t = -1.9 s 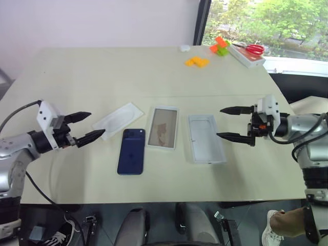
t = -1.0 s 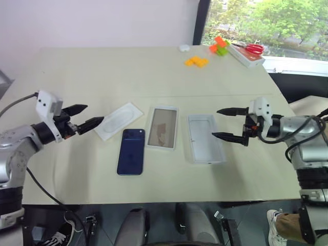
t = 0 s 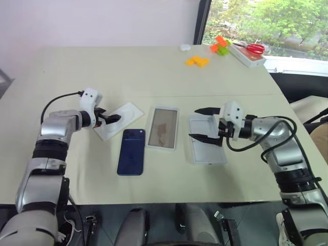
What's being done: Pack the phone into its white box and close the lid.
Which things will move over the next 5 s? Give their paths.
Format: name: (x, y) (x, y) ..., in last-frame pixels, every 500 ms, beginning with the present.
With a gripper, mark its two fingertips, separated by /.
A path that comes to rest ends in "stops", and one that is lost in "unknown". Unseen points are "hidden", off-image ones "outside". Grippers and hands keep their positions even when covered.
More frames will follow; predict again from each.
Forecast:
white moulded insert tray: (118, 120) (120, 120) (123, 117) (146, 115) (159, 125) (161, 126) (163, 127) stops
left gripper: (107, 111)/(121, 117) (116, 117)/(119, 116) (116, 113)/(118, 112) (136, 112)/(139, 111) (150, 121)/(152, 120) (152, 122)/(154, 121) (154, 123)/(156, 122) (158, 125)/(160, 124) (162, 127)/(164, 126) (166, 128)/(168, 127) (166, 131)/(167, 130)
right gripper: (194, 111)/(189, 135) (194, 110)/(188, 133) (195, 111)/(189, 135) (201, 115)/(196, 139) (205, 115)/(200, 139) (205, 114)/(199, 138) (204, 113)/(199, 136) (203, 112)/(198, 136) (202, 111)/(196, 135) stops

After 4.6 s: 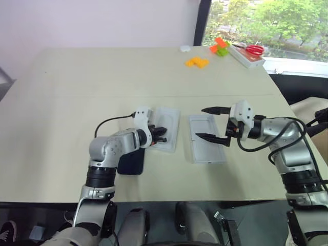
white box lid with phone picture: (207, 139) (207, 139) (207, 139) (207, 139) (207, 139) (206, 139) (205, 138) (203, 138) (204, 139) (200, 139) (196, 140)
left gripper: (166, 131)/(167, 130) (166, 131)/(168, 130) (166, 131)/(168, 130) (158, 121)/(159, 120) (132, 116)/(134, 115) (111, 137)/(114, 136) (118, 148)/(122, 146) (123, 149)/(130, 144) (126, 149)/(134, 144) (127, 149)/(136, 145) (126, 154)/(135, 148)
right gripper: (201, 110)/(195, 134) (201, 110)/(195, 133) (201, 109)/(195, 133) (199, 109)/(193, 133) (189, 108)/(184, 133) (174, 128)/(171, 140) (160, 155)/(160, 158) (155, 154)/(155, 156) (159, 151)/(159, 152) (152, 152)/(152, 154) (148, 151)/(148, 152)

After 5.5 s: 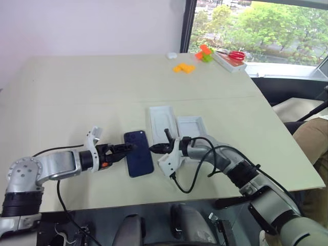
white moulded insert tray: (163, 126) (163, 124) (163, 124) (166, 123) (169, 121) (172, 121) (174, 121) (176, 121) stops
dark blue phone: (138, 153) (140, 148) (138, 145) (131, 143) (125, 142) (137, 130) (155, 124) (172, 118) (175, 119) (178, 120) (177, 120)
white box base with brown interior: (163, 126) (163, 125) (163, 124) (166, 123) (169, 122) (172, 122) (174, 122) (176, 122) stops
white box lid with phone picture: (194, 140) (194, 140) (193, 139) (197, 139) (200, 138) (205, 139) (208, 140) stops
left gripper: (127, 154)/(136, 147) (131, 151)/(141, 144) (134, 155)/(144, 149) (126, 156)/(134, 151) (118, 157)/(124, 153) (134, 142)/(138, 139) (151, 134)/(155, 132) (169, 127)/(172, 124) (169, 126)/(180, 116) (166, 119)/(175, 111) (160, 110)/(163, 108)
right gripper: (149, 148)/(149, 150) (148, 148)/(148, 149) (146, 150)/(146, 152) (148, 154)/(148, 157) (150, 157)/(150, 162) (167, 135)/(165, 151) (183, 125)/(180, 146) (200, 116)/(195, 140) (197, 116)/(193, 140) (194, 114)/(190, 137) (189, 109)/(185, 125)

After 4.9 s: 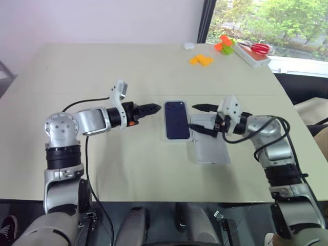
white box lid with phone picture: (210, 139) (211, 139) (207, 139) (205, 138) (207, 137) (210, 134) (214, 131) (215, 130) (214, 130) (213, 130) (214, 109)
left gripper: (158, 109)/(161, 107) (167, 113)/(170, 111) (168, 126)/(170, 125) (160, 126)/(162, 125) (153, 130)/(155, 129) (153, 127)/(155, 126) (153, 124)/(155, 123) (151, 121)/(155, 123) (144, 118)/(150, 127) (137, 115)/(145, 132) (136, 113)/(145, 130)
right gripper: (192, 107)/(187, 125) (180, 121)/(180, 123) (179, 127)/(179, 129) (167, 137)/(167, 139) (155, 140)/(155, 142) (171, 137)/(171, 139) (187, 134)/(187, 136) (196, 123)/(194, 130) (199, 124)/(199, 127) (202, 125)/(204, 124) (202, 108)/(204, 106)

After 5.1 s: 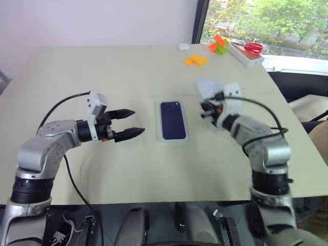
white box lid with phone picture: (215, 104) (176, 86) (172, 94) (169, 103) (164, 109) (160, 110) (157, 112) (161, 112) (162, 112) (170, 117) (175, 118)
left gripper: (136, 112)/(146, 129) (135, 109)/(147, 118) (136, 109)/(148, 118) (137, 110)/(149, 119) (139, 110)/(151, 119) (142, 112)/(148, 116) (144, 113)/(146, 114) (155, 113)/(157, 114) stops
right gripper: (202, 103)/(204, 101) (172, 76)/(174, 79) (168, 82)/(170, 86) (165, 90)/(168, 94) (162, 95)/(164, 98) (157, 97)/(159, 100) (153, 98)/(156, 101) (159, 98)/(161, 101) (158, 99)/(160, 102) (175, 98)/(177, 101) (190, 96)/(189, 98)

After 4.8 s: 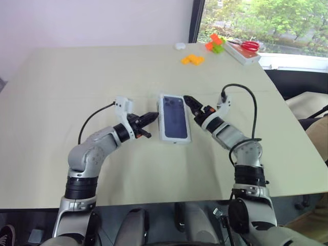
left gripper: (157, 113)/(159, 114) (154, 112)/(155, 113) (152, 111)/(154, 112) (157, 112)/(158, 114) (161, 114)/(162, 115) (156, 116)/(157, 117) (150, 117)/(152, 118) (157, 119)/(158, 120) (158, 113)/(160, 114) (154, 118)/(156, 119) (155, 118)/(157, 119)
right gripper: (183, 96)/(184, 98) (199, 97)/(195, 98) (201, 106)/(200, 107) (194, 111)/(193, 113) (186, 116)/(186, 118) (186, 116)/(185, 118) (187, 117)/(186, 119) (187, 118)/(186, 119) (186, 113)/(185, 115) (189, 119)/(188, 120) (187, 120)/(187, 121)

